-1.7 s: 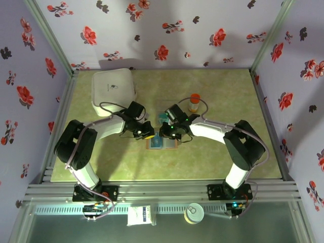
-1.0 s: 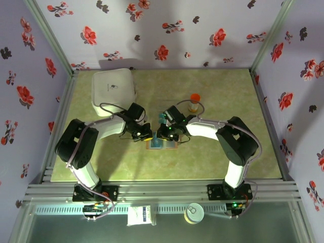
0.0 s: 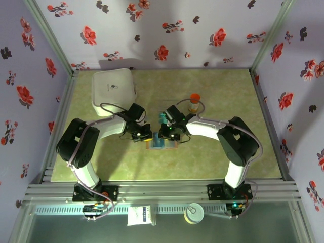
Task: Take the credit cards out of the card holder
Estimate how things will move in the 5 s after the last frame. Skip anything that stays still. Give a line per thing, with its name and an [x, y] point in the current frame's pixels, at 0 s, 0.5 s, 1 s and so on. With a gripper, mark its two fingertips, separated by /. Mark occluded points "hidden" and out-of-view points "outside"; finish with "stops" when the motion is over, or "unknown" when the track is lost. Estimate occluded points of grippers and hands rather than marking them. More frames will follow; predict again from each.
blue credit card: [158, 140] [159, 140] [159, 140] [159, 140] [158, 140] [158, 140] [158, 139] [160, 139] [164, 139] [169, 139] [172, 139]
robot's right gripper: [160, 137]/[163, 138] [161, 135]/[164, 136] [162, 136]/[165, 136] [162, 136]/[165, 137] [161, 137]/[164, 138] [161, 138]/[163, 139] [161, 138]/[163, 139] [164, 137]/[165, 138] [168, 137]/[169, 137] [171, 136]/[172, 136] [174, 136]/[175, 136]

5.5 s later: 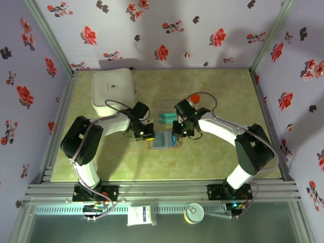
blue credit card: [175, 138] [172, 128] [170, 117] [168, 108] [169, 108] [168, 112] [168, 115] [168, 116] [168, 116] [168, 114] [168, 112]
robot's left gripper: [153, 138]/[153, 138] [153, 137]/[154, 137] [150, 136]/[152, 136] [144, 136]/[146, 135] stops
robot's right gripper: [176, 134]/[176, 134] [173, 126]/[173, 126] [171, 117]/[171, 116] [167, 105]/[168, 105] [168, 106]/[168, 106] [167, 111]/[167, 111] [168, 106]/[168, 105] [166, 109]/[167, 106] [165, 113]/[166, 110] [166, 113]/[167, 111] [167, 111]/[167, 110]

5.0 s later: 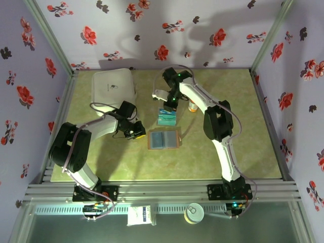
robot's left gripper: [143, 135]/[145, 135] [143, 135]/[145, 135] [143, 135]/[145, 135] [143, 135]/[145, 135] [143, 136]/[145, 135] [144, 135]/[145, 135] [144, 136]/[145, 135] [144, 136]/[145, 135] [144, 135]/[146, 135] [145, 136]/[147, 135] [148, 140]/[149, 140]
robot's right gripper: [167, 111]/[167, 110] [168, 111]/[169, 109] [169, 107]/[170, 105] [169, 106]/[169, 106] [170, 108]/[170, 108] [169, 108]/[169, 108] [169, 106]/[169, 106] [168, 108]/[168, 108] [168, 106]/[169, 105] [161, 113]/[164, 111] [159, 130]/[162, 130]

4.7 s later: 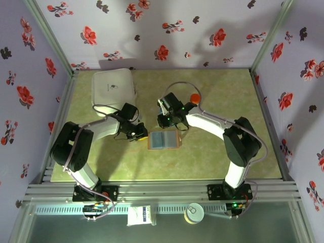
robot's left gripper: [146, 137]/[147, 137] [149, 141]/[149, 141] [149, 142]/[149, 142] [149, 142]/[149, 142] [149, 142]/[149, 142] [149, 142]/[149, 142] [150, 137]/[153, 135] [154, 138]/[157, 136] [155, 139]/[158, 138] [156, 138]/[158, 137] [165, 135]/[166, 134]
robot's right gripper: [161, 122]/[164, 121] [158, 134]/[162, 134] [156, 136]/[160, 137] [157, 137]/[160, 138] [159, 138]/[162, 139] [162, 139]/[165, 139] [162, 139]/[165, 139] [163, 139]/[165, 140] [163, 140]/[166, 140] [165, 134]/[167, 135] [175, 131]/[178, 131]

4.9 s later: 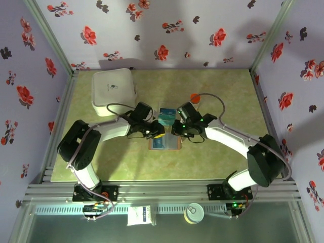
robot's left gripper: [163, 134]/[165, 133] [171, 134]/[173, 132] [173, 132]/[176, 130] [163, 135]/[166, 133] [155, 136]/[156, 135] [153, 139]/[153, 138] [153, 139]/[153, 139] [153, 139]/[153, 139] [153, 139]/[153, 139] [153, 138]/[153, 138] [156, 139]/[157, 139]
robot's right gripper: [174, 131]/[177, 132] [179, 132]/[182, 132] [180, 131]/[183, 132] [174, 134]/[177, 134] [162, 135]/[165, 136] [159, 136]/[162, 137] [159, 137]/[163, 138] [160, 138]/[163, 139] [161, 138]/[165, 139] stops

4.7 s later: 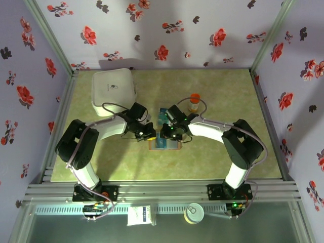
robot's right gripper: [162, 137]/[166, 137] [163, 137]/[167, 138] [162, 137]/[166, 138] [164, 138]/[168, 139] [163, 138]/[166, 139] [162, 139]/[166, 140] [162, 139]/[165, 140] [161, 138]/[163, 138] [166, 137]/[167, 137] [170, 136]/[171, 136] [167, 135]/[168, 135]

